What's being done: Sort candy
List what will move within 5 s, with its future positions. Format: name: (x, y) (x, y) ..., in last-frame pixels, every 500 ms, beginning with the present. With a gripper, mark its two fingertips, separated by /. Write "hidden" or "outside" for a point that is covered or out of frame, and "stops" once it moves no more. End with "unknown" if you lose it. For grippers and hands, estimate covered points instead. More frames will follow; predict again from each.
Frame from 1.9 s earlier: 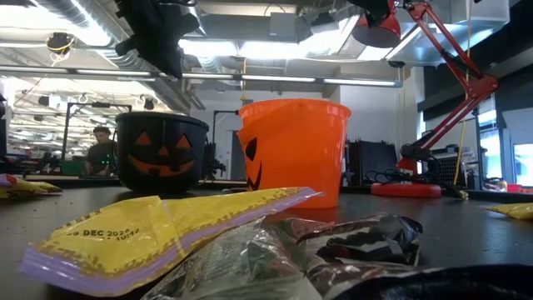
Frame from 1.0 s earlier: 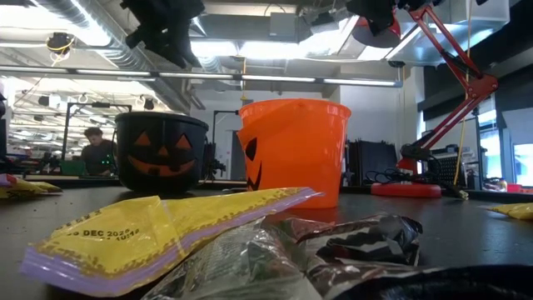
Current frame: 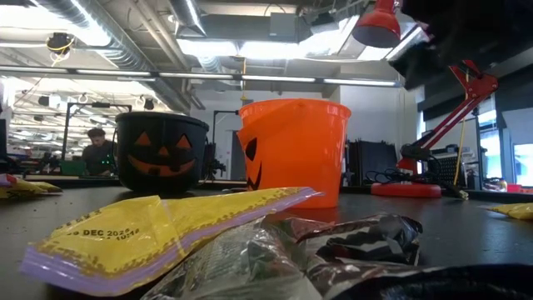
yellow candy packet: (520, 211) (520, 211) (520, 211) (520, 211) (520, 210) (510, 198) hidden hidden hidden hidden hidden
right gripper: (406, 89)/(433, 85) (461, 158)/(501, 145) (469, 176)/(509, 165) (490, 193)/(531, 178) (488, 212)/(513, 211) (475, 184)/(486, 183) outside outside outside outside outside

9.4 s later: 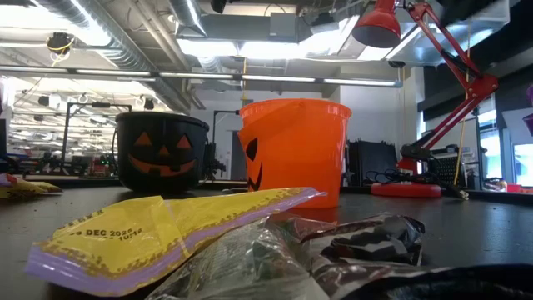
black jack-o'-lantern bucket: (162, 152) (162, 152) (162, 152) (162, 152) (162, 152) (162, 152) (158, 152) (144, 151) (136, 152) stops
left gripper: outside outside outside outside (264, 89)/(274, 80) (257, 142)/(271, 135) (256, 168)/(271, 161) (248, 188)/(265, 183) stops
right gripper: (439, 23)/(446, 25) (369, 35)/(375, 39) (352, 59)/(358, 63) (348, 87)/(353, 90) (346, 103)/(350, 107) stops

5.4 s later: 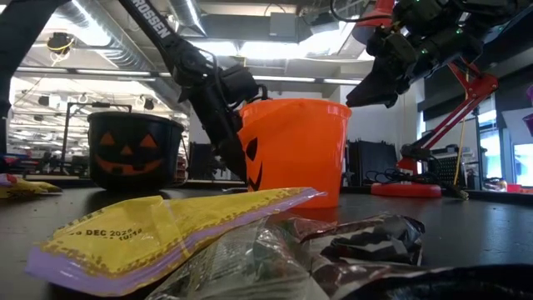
small dark wrapped candy: (237, 191) (237, 191) (240, 191) (242, 178) (233, 119) (191, 82) (154, 98) hidden hidden hidden hidden
left gripper: (252, 187)/(266, 182) (254, 187)/(267, 182) (247, 193)/(257, 190) (247, 180)/(253, 177) (234, 116)/(240, 112) (196, 77)/(201, 75) (165, 90)/(172, 88) (193, 62)/(202, 58) (229, 33)/(238, 24) (235, 36)/(244, 26) (239, 41)/(248, 31)
right gripper: (346, 103)/(350, 107) (346, 103)/(350, 107) (346, 103)/(350, 107) (346, 103)/(350, 107) (346, 103)/(350, 107) (346, 103)/(350, 107) (346, 103)/(350, 107) (332, 120)/(338, 124) (316, 140)/(325, 144) (304, 159)/(319, 163) (298, 183)/(315, 187)

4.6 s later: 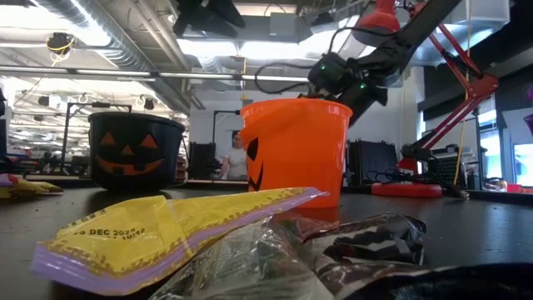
brown and orange chocolate packet: hidden hidden hidden hidden hidden hidden (374, 17) (429, 15) (468, 12) (381, 31) hidden
left gripper: (236, 37)/(245, 26) (239, 41)/(248, 31) (240, 40)/(249, 30) (240, 40)/(249, 30) (240, 39)/(249, 29) (242, 36)/(251, 25) (246, 43)/(256, 31) (248, 48)/(259, 37) (249, 52)/(261, 43) (251, 49)/(262, 40) (252, 47)/(263, 38)
right gripper: (301, 163)/(318, 167) (298, 184)/(314, 187) (299, 186)/(309, 188) (303, 183)/(308, 185) (310, 159)/(315, 161) (330, 105)/(336, 106) (365, 44)/(370, 47) (433, 23)/(439, 27) (475, 15)/(482, 20) (380, 41)/(385, 46) (333, 70)/(337, 74)

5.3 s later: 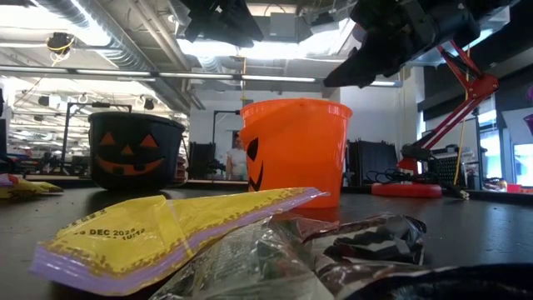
left gripper: (252, 47)/(263, 38) (252, 47)/(263, 39) (251, 50)/(262, 42) (251, 50)/(263, 42) (251, 50)/(263, 42) (252, 48)/(265, 39) (251, 49)/(263, 39) (251, 53)/(263, 43) (253, 59)/(265, 50) (255, 65)/(267, 57) (257, 69)/(268, 62)
right gripper: (323, 82)/(327, 86) (319, 99)/(324, 103) (311, 130)/(321, 134) (295, 164)/(308, 168) (290, 180)/(304, 183) (286, 187)/(299, 189) (291, 179)/(301, 181) (294, 175)/(302, 177) (289, 180)/(298, 182) (284, 185)/(294, 187) (281, 188)/(291, 190)

